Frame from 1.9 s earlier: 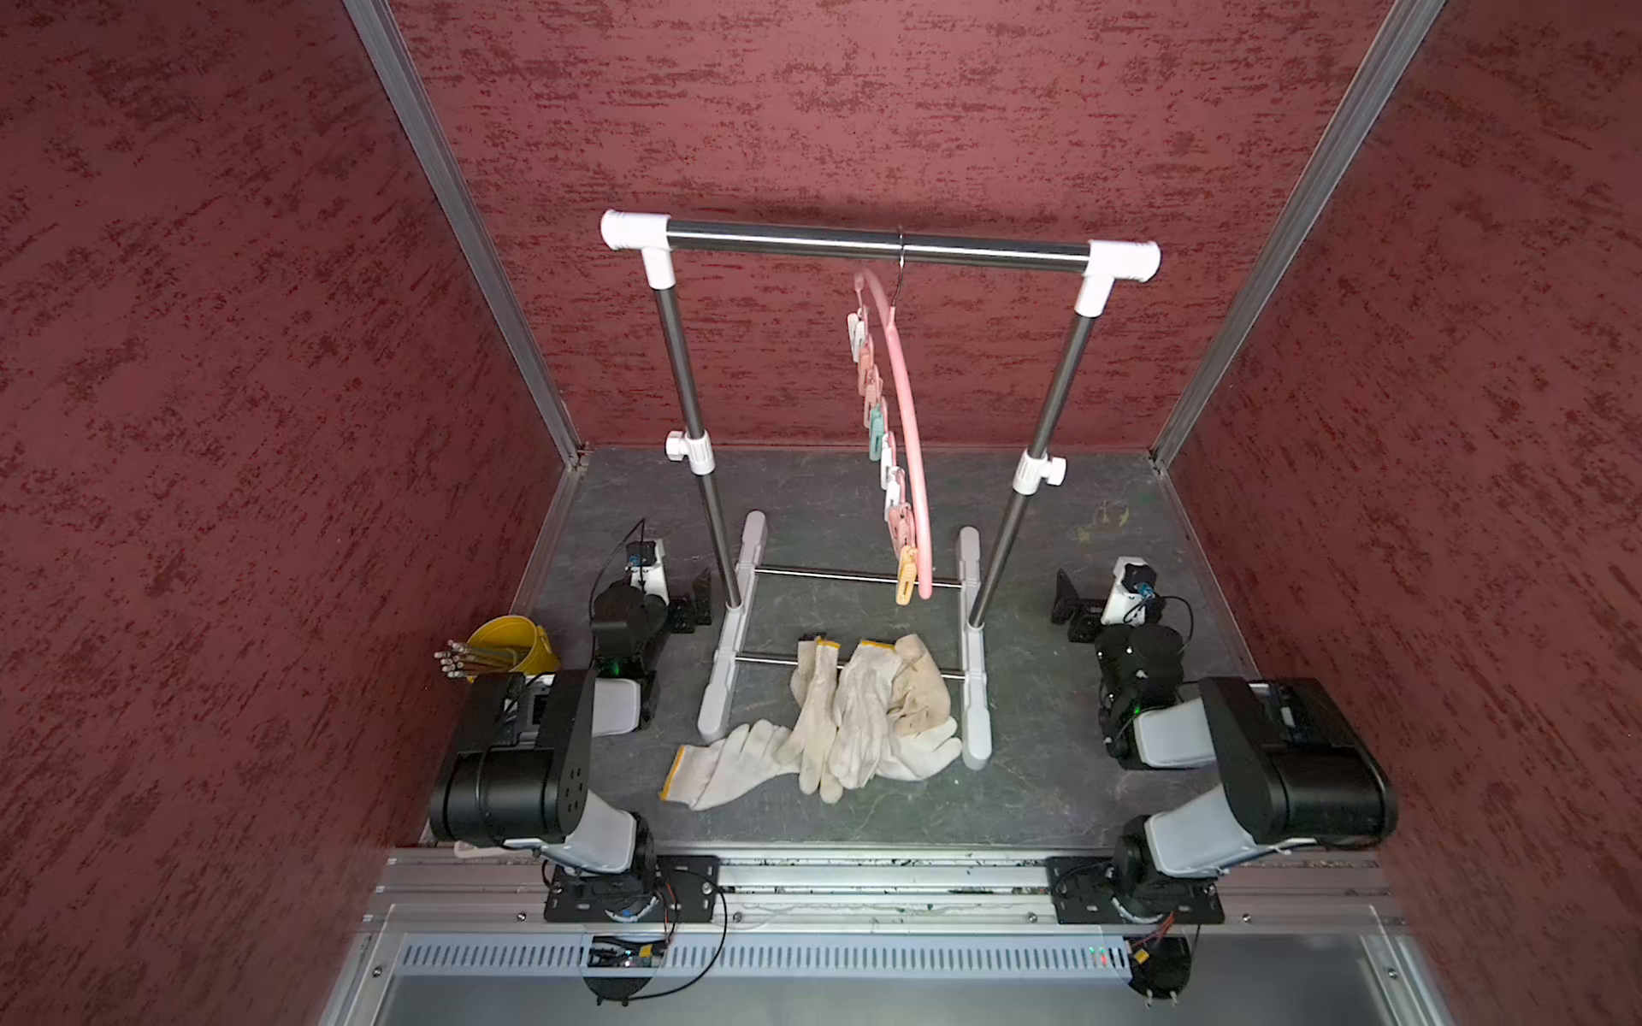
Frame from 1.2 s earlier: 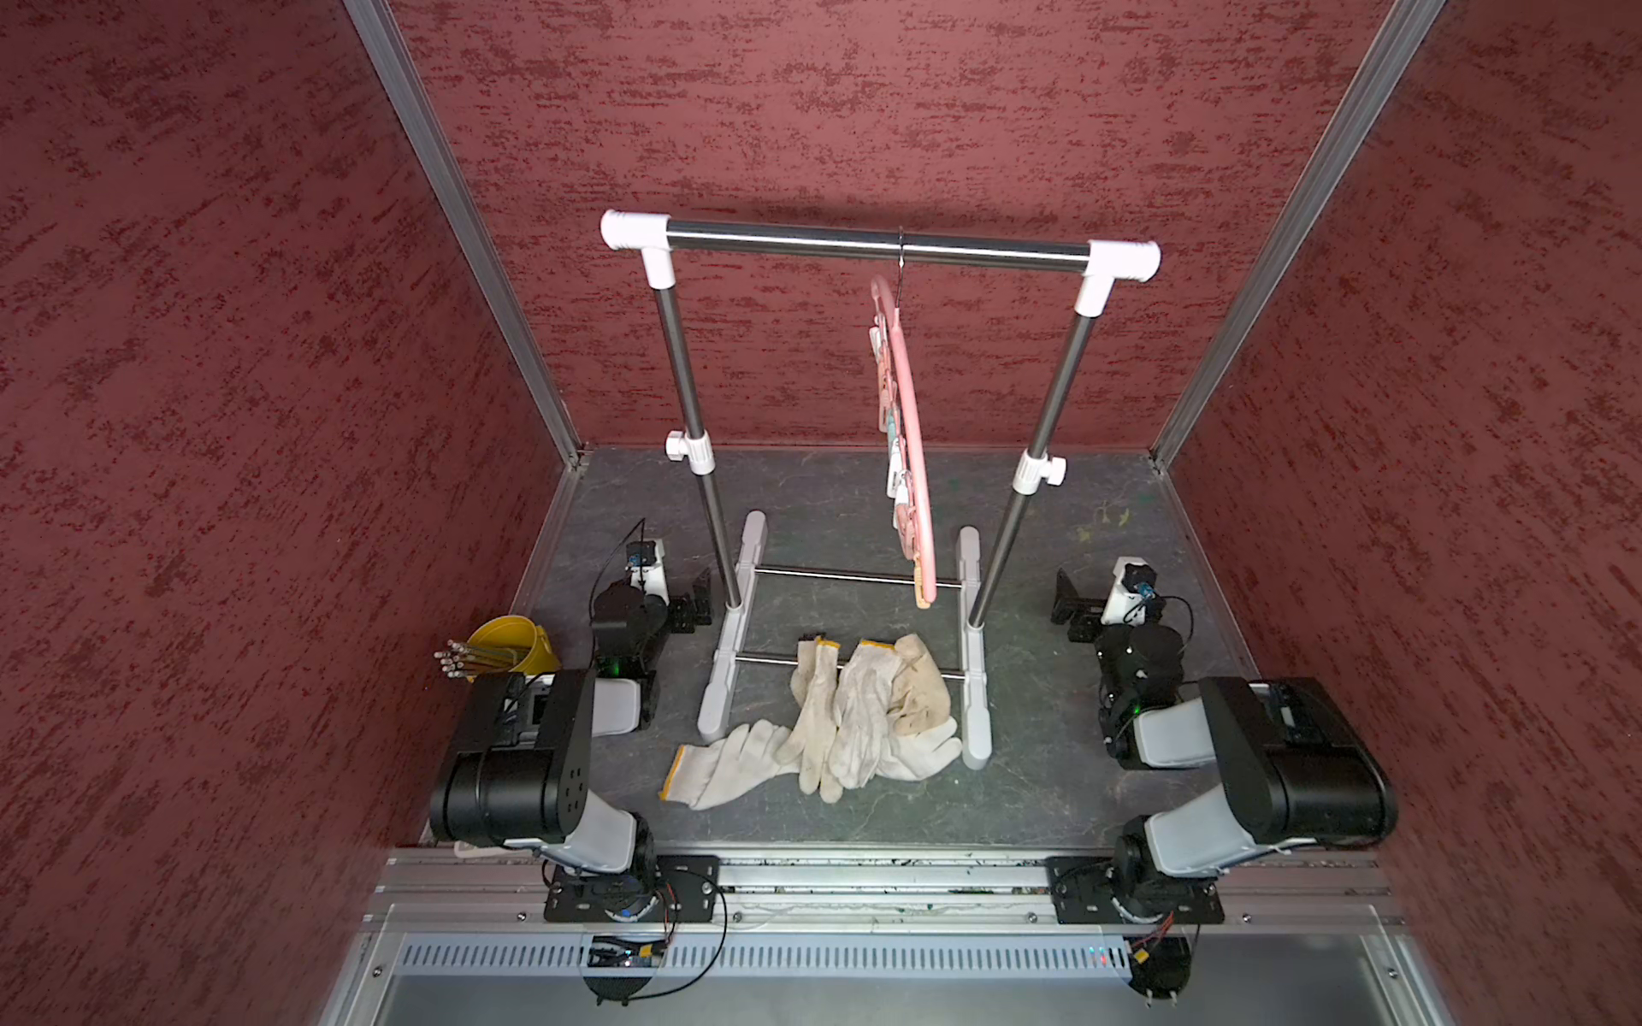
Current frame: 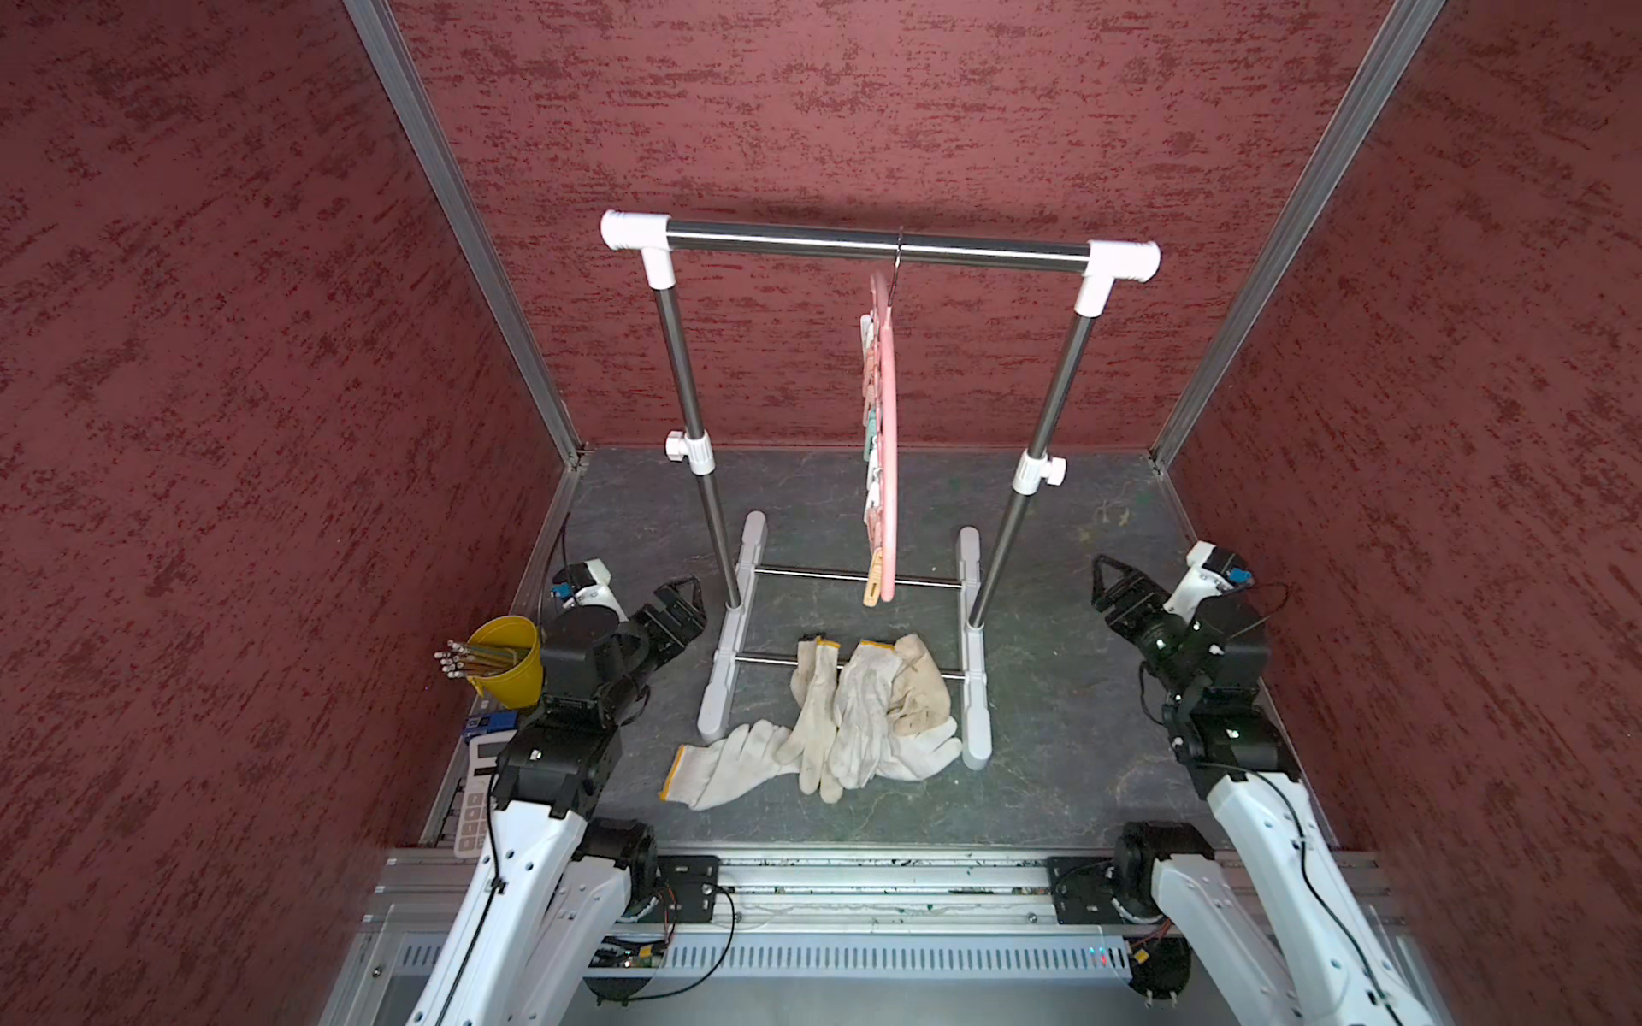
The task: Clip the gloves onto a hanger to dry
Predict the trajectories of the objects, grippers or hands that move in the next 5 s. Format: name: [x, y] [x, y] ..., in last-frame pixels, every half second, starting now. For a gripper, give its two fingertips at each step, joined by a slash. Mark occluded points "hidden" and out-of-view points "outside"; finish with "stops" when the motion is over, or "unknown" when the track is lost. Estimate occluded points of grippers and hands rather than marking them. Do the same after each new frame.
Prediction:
white work glove with yellow cuff: [813, 721] [813, 721] [813, 721] [813, 720] [808, 701] [793, 616] [819, 477] [828, 410] [855, 378] [905, 346] [970, 367]
left gripper: [695, 580]/[703, 610] [800, 667]/[798, 705] [842, 652]/[836, 690] [834, 647]/[825, 676] [821, 632]/[816, 643] [795, 549]/[793, 559] [843, 409]/[843, 419] [859, 336]/[860, 346] [864, 308]/[867, 319] [898, 286]/[901, 296] [959, 313]/[962, 321]
right gripper: [1098, 557]/[1093, 593] [1044, 657]/[1065, 690] [1008, 675]/[1042, 708] [1012, 663]/[1042, 699] [1022, 637]/[1049, 671] [1052, 577]/[1075, 613] [1077, 494]/[1092, 526] [1105, 437]/[1123, 464] [1071, 391]/[1087, 417] [1067, 366]/[1068, 389] [1021, 364]/[1038, 387]

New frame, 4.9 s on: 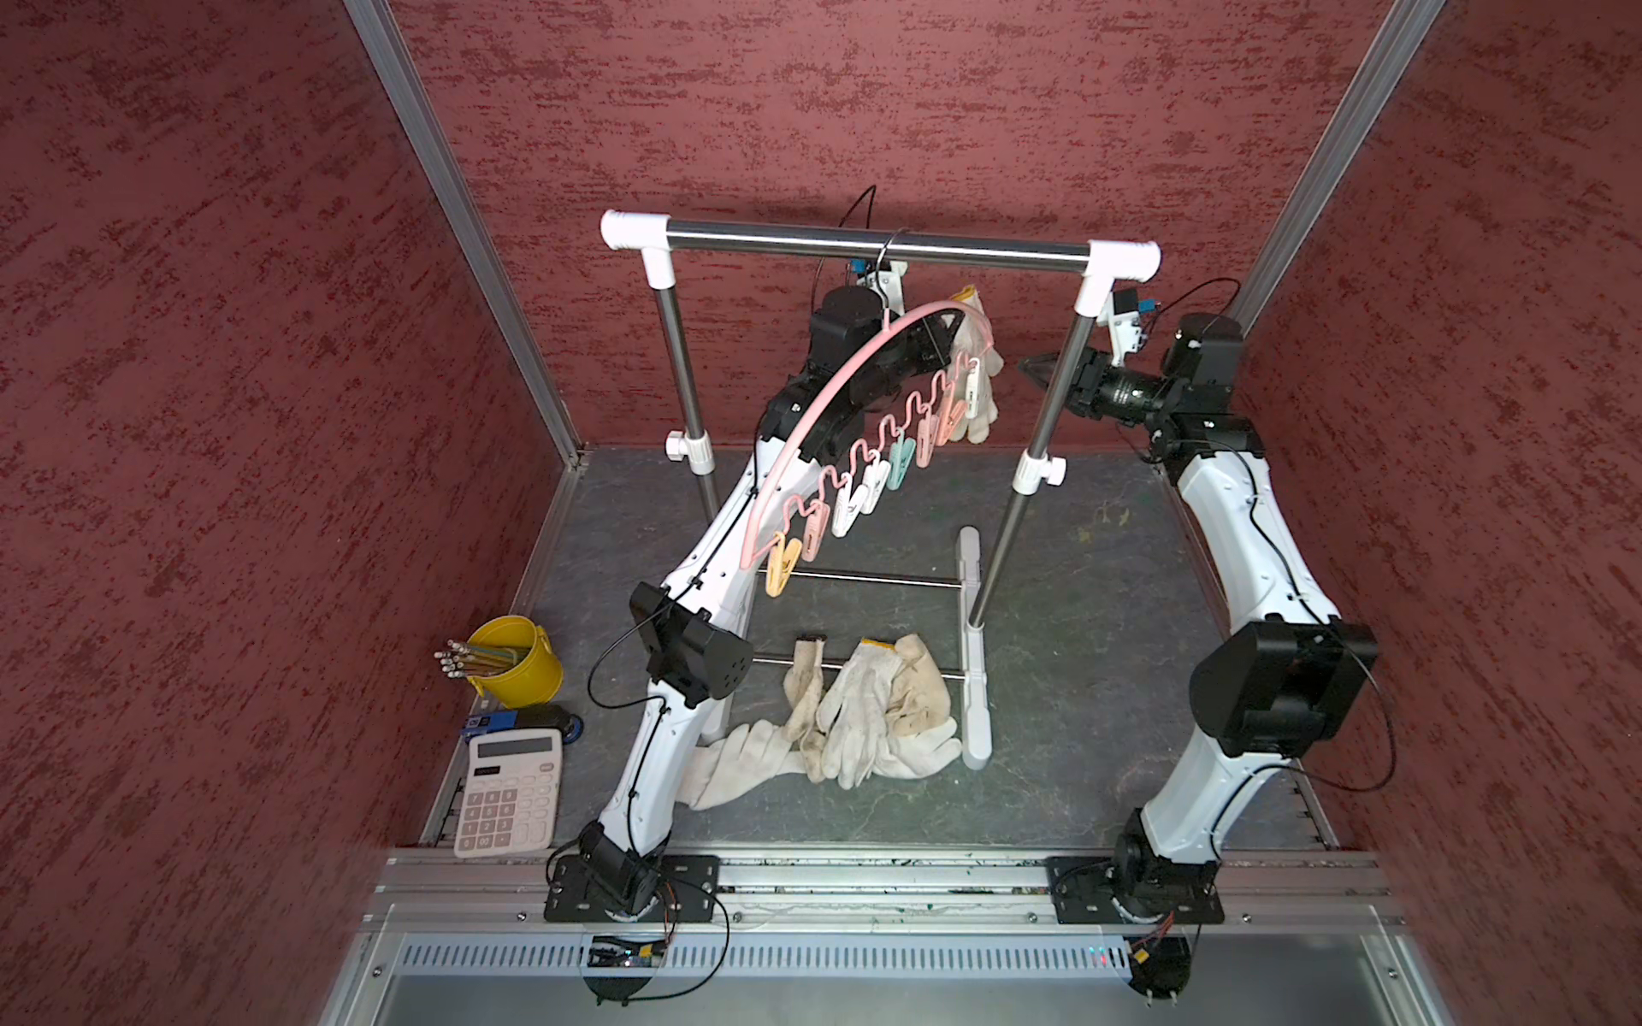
right gripper: [1024, 362]/[1039, 385] [1008, 374]/[1031, 398] [988, 372]/[1008, 398] [993, 365]/[1010, 392] [999, 357]/[1008, 384] [1001, 352]/[1004, 375] [1001, 349]/[1001, 367] [993, 350]/[992, 364] [989, 348]/[986, 361] [990, 344]/[988, 357] [997, 337]/[994, 352]

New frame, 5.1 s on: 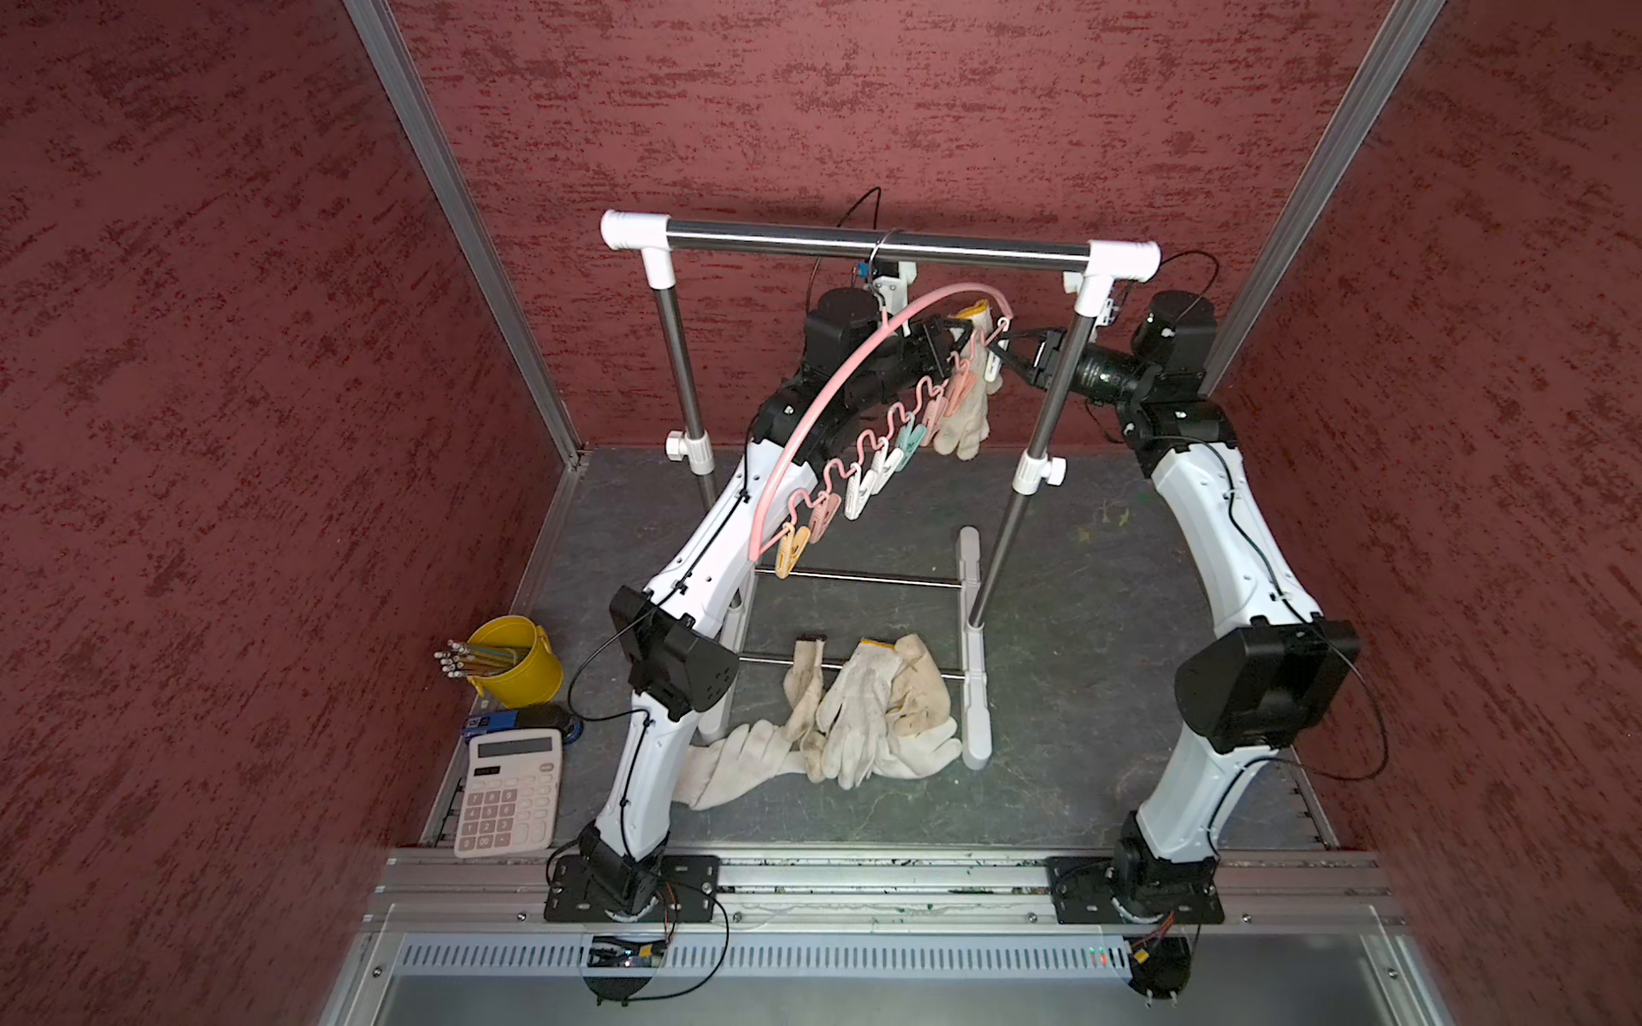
white work glove with yellow cuff: [965, 385] [957, 398] [944, 405] [908, 410] [903, 410] [911, 408] [921, 408] [916, 408] [914, 408] [901, 412] [879, 418]
pink hanger with clips: [875, 421] [867, 418] [849, 423] [824, 423] [824, 423] [829, 421] [836, 423] [836, 423] [840, 423] [871, 433] [920, 449]
left gripper: [972, 323]/[975, 331] [965, 336]/[967, 344] [954, 349]/[957, 357] [924, 354]/[926, 362] [919, 354]/[921, 362] [921, 346]/[924, 354] [929, 346]/[931, 354] [929, 346]/[931, 354] [929, 346]/[931, 354] [915, 351]/[918, 358] [893, 358]/[895, 366]
right gripper: [998, 336]/[995, 351] [993, 339]/[990, 357] [972, 354]/[970, 369] [985, 344]/[990, 362] [980, 344]/[985, 362] [970, 357]/[975, 374] [942, 377]/[944, 390] [939, 367]/[939, 377] [943, 361]/[943, 373] [949, 358]/[949, 373] [958, 357]/[958, 374]

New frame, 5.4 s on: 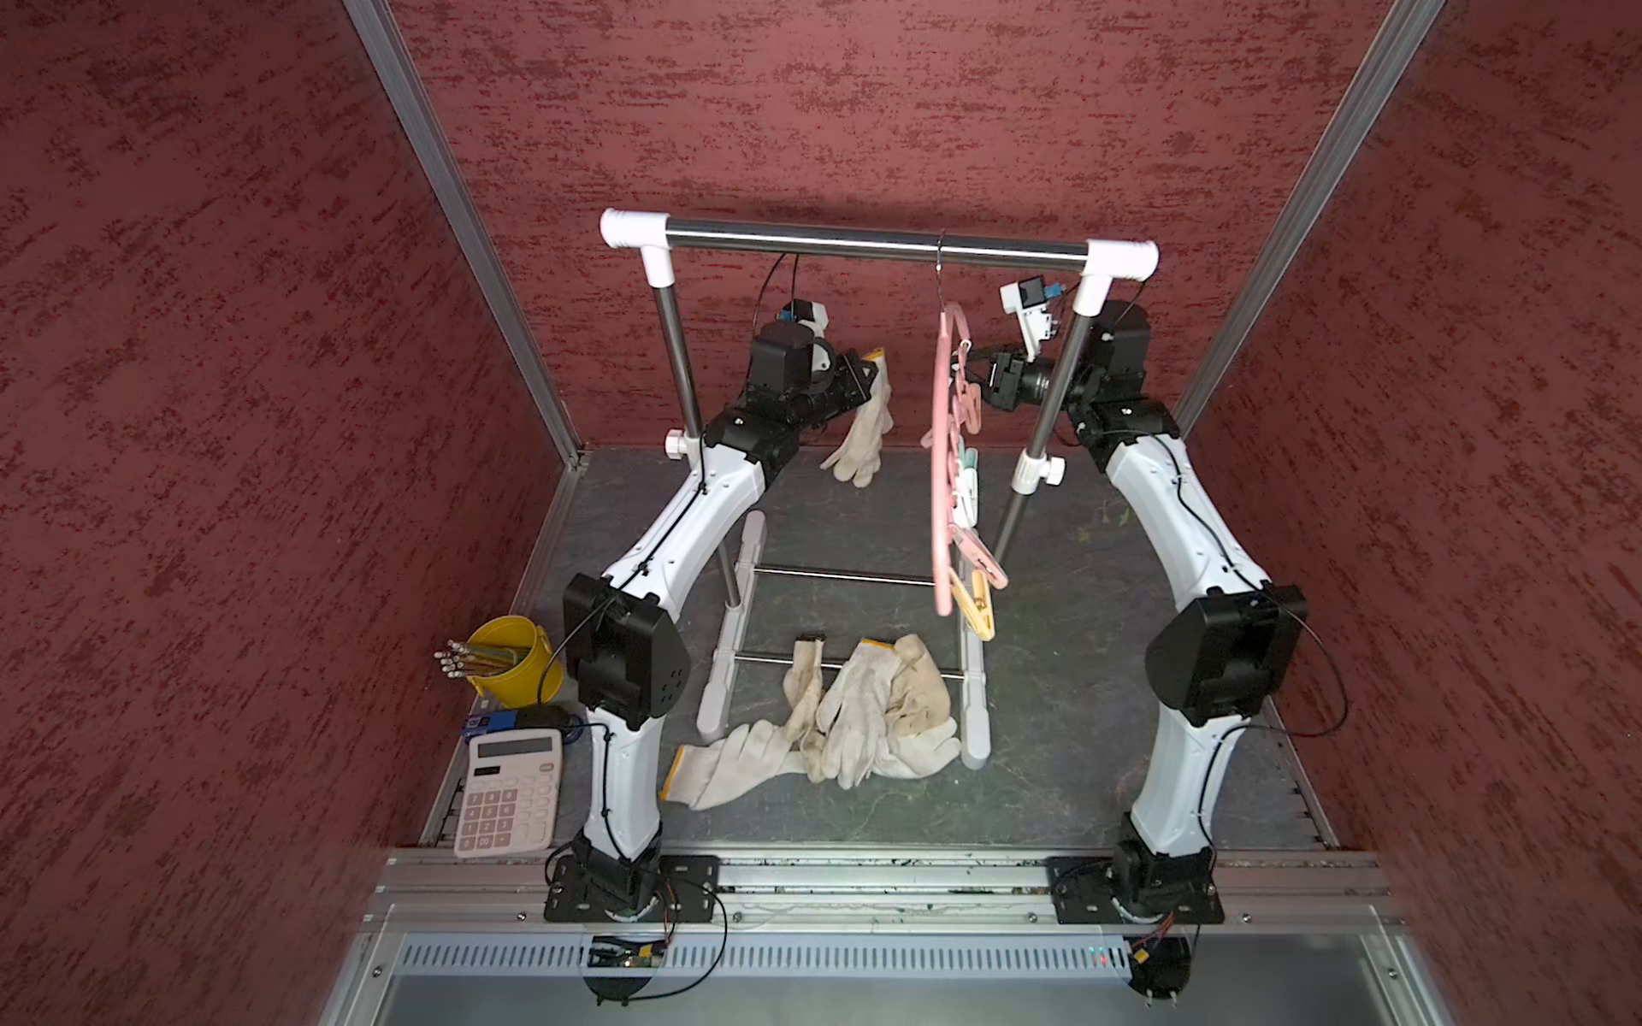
white work glove with yellow cuff: [862, 423] [888, 444] [913, 465] [921, 456] [921, 441] stops
pink hanger with clips: [960, 462] [956, 456] [953, 450] [933, 440] [926, 436] [960, 454] [919, 436] [935, 439] [937, 438] [959, 440] [995, 441]
left gripper: [875, 364]/[877, 372] [905, 385]/[907, 393] [935, 406]/[936, 414] [940, 404]/[940, 411] [939, 398]/[939, 405] stops

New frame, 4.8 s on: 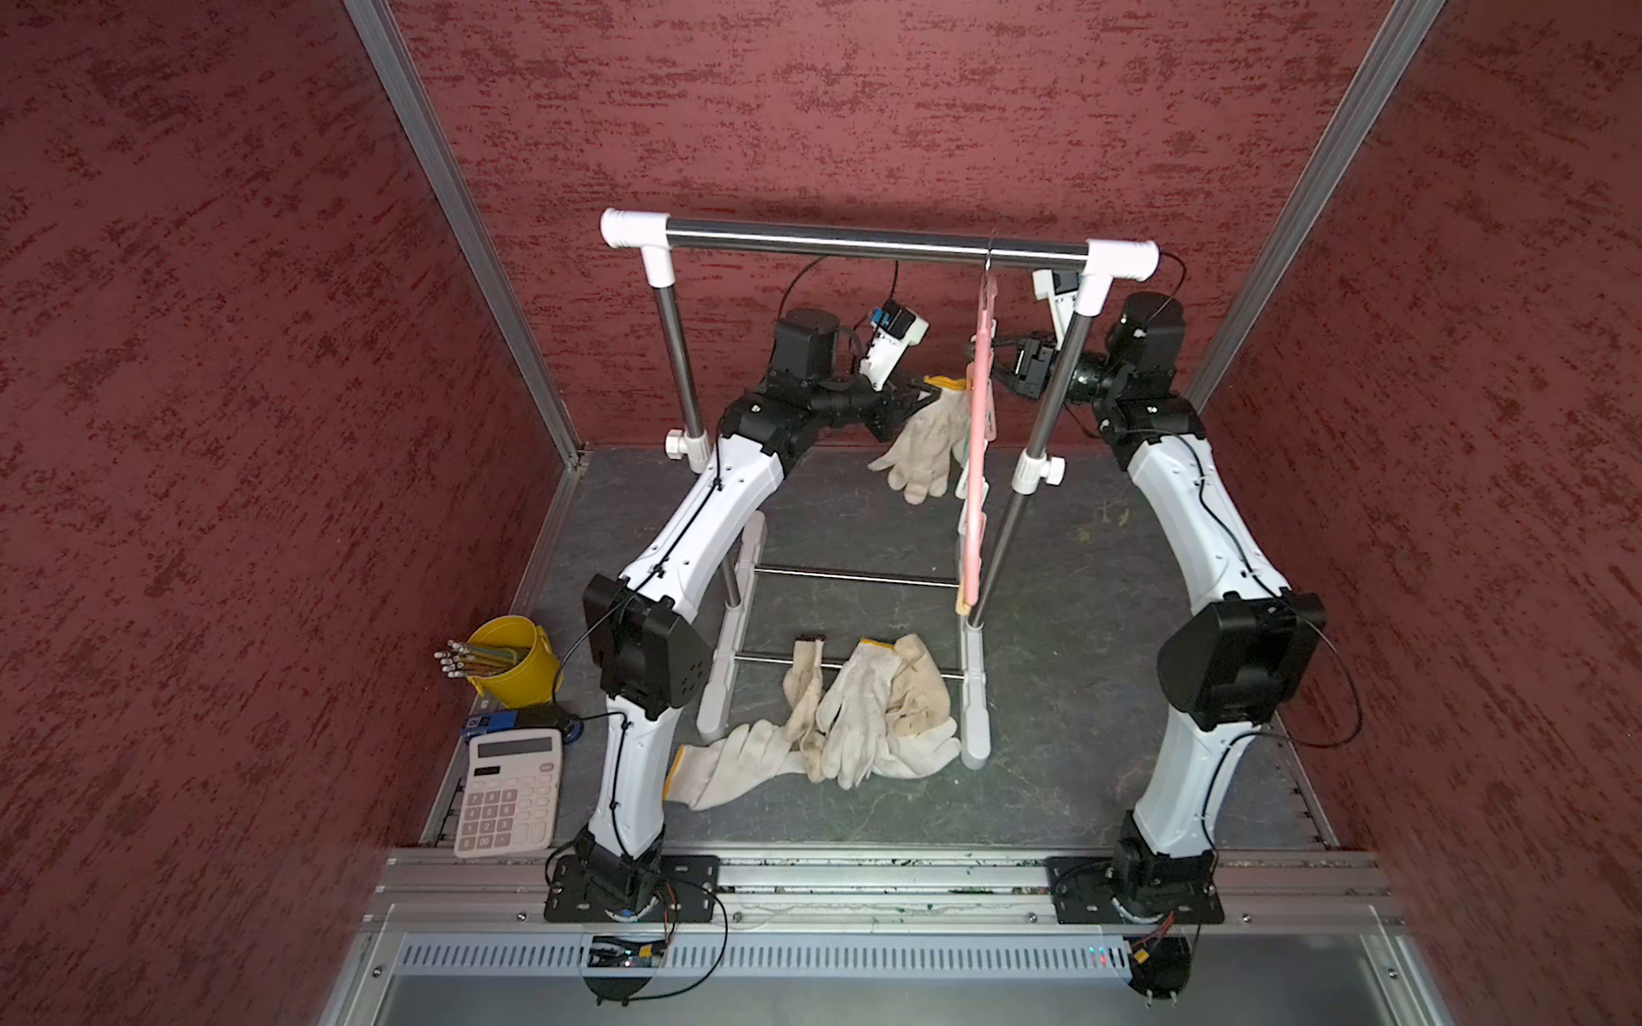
white work glove with yellow cuff: [931, 441] [950, 457] [936, 468] [928, 411] [934, 373] [937, 373] [947, 372] [950, 376] [947, 374] [953, 372] [930, 438]
pink hanger with clips: [977, 444] [1022, 441] [1039, 441] [1039, 444] [1044, 449] [1045, 451] [1039, 449] stops
left gripper: [939, 390]/[939, 398] [964, 398]/[964, 405] [955, 409]/[955, 417] [941, 356]/[942, 364] [943, 319]/[945, 327] [947, 319]/[949, 327] [956, 319]/[959, 326] [963, 323]/[965, 331] [965, 323]/[967, 331] [965, 323]/[967, 331] [952, 381]/[955, 388]

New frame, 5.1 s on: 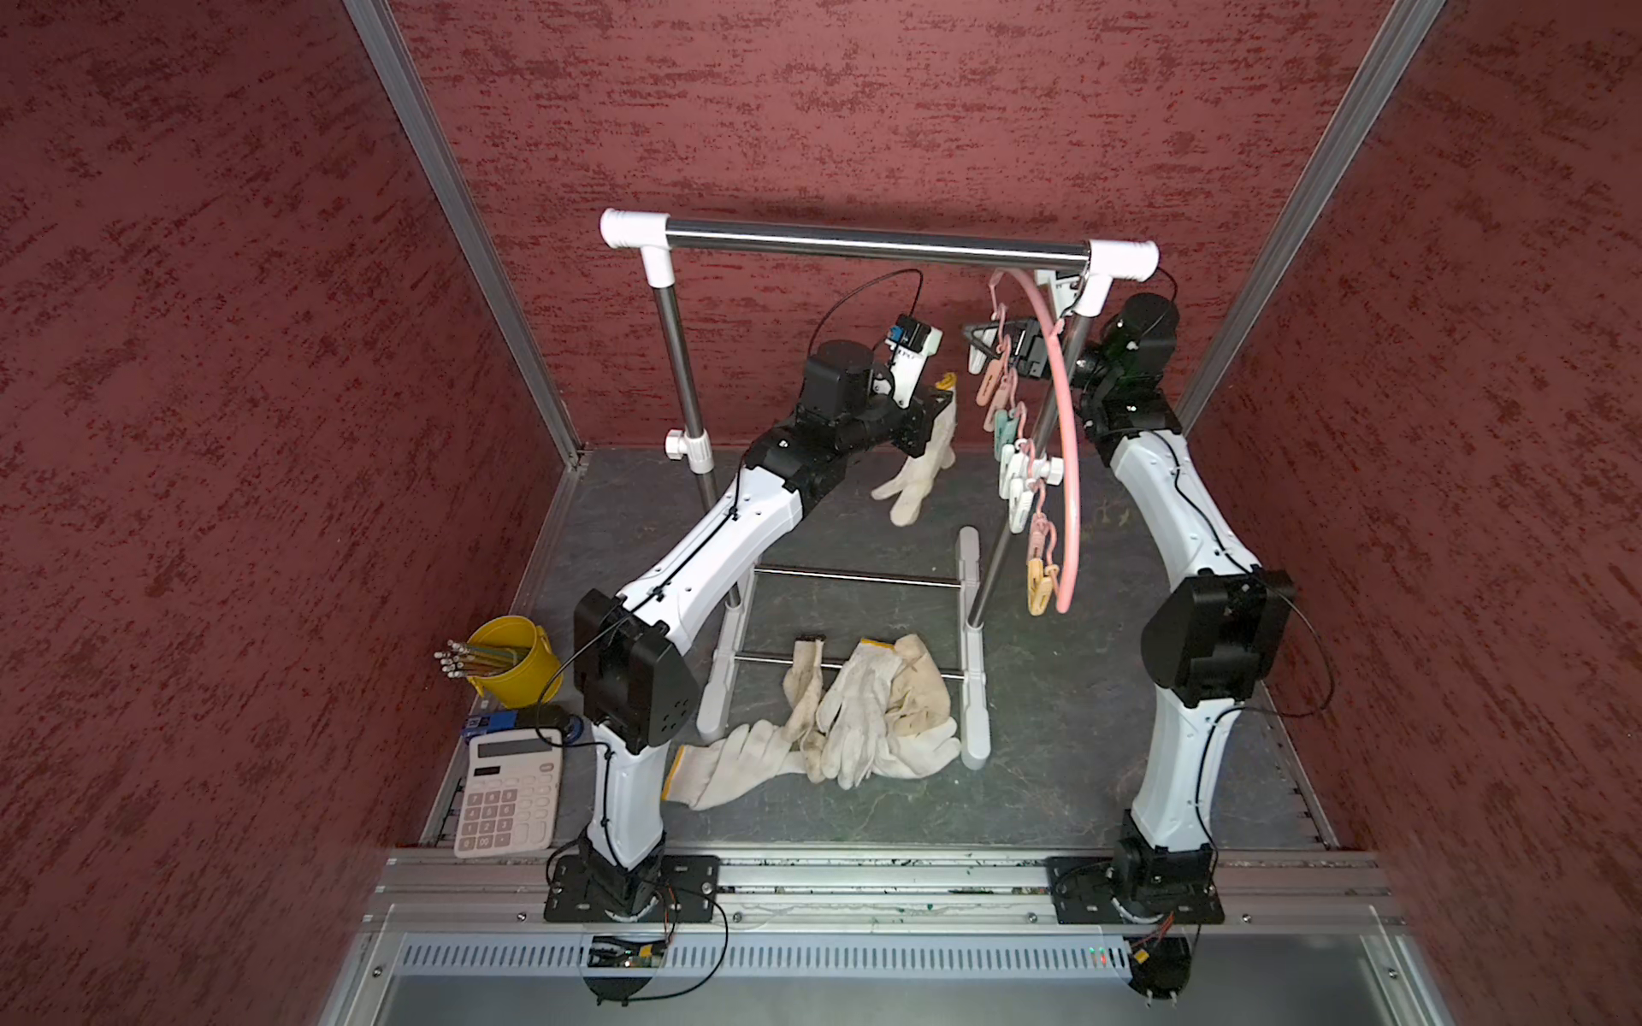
white work glove with yellow cuff: [924, 454] [935, 435] [939, 433] [944, 452] [955, 453] [957, 444] stops

